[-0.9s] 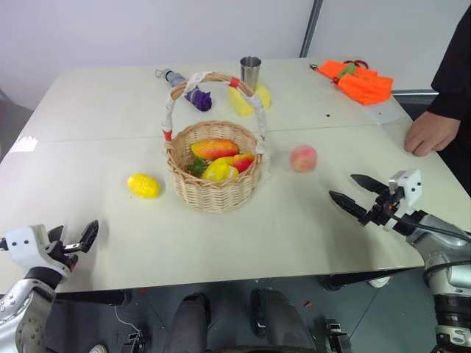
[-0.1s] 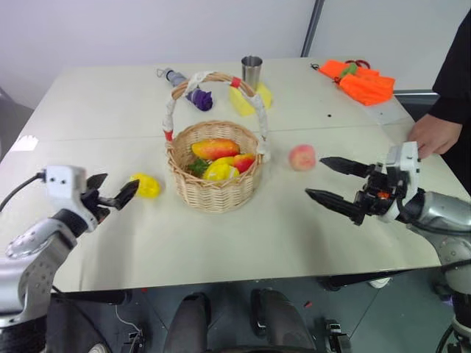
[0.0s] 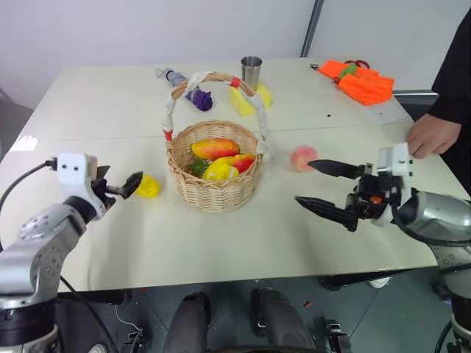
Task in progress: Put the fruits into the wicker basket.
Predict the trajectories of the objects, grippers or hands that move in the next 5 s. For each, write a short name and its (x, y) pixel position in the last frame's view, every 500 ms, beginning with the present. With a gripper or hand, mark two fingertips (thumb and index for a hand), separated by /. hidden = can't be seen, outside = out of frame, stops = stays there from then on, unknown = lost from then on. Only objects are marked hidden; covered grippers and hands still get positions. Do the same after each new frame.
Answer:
yellow lemon: (144, 185) (144, 185) (144, 185) (103, 166) (194, 146) (236, 160) stops
pink peach: (303, 158) (303, 158) (303, 158) (303, 158) (303, 158) (303, 158) (303, 158) (302, 162) (233, 146) (194, 158) (188, 163)
left gripper: (110, 166)/(142, 171) (130, 165)/(159, 165) (132, 180)/(158, 185) (91, 169)/(120, 172) (184, 143)/(211, 160) (198, 154)/(222, 179) (200, 164)/(221, 191) (167, 162)/(190, 188) (154, 162)/(178, 185) (154, 164)/(179, 187) (163, 160)/(187, 185)
right gripper: (308, 163)/(295, 197) (292, 154)/(282, 195) (288, 158)/(280, 199) (287, 161)/(278, 202) (291, 157)/(280, 196) (315, 140)/(290, 159) (311, 145)/(288, 159) (308, 149)/(287, 171) (238, 134)/(217, 158) (256, 139)/(237, 169) (277, 122)/(257, 136)
human hand: (410, 142)/(408, 152) (409, 141)/(407, 151) (410, 141)/(408, 151) (412, 141)/(409, 151) (413, 143)/(411, 153) (406, 139)/(404, 149) (411, 138)/(406, 147) (414, 133)/(412, 145) (414, 132)/(416, 145) (417, 125)/(422, 138) (413, 120)/(417, 127)

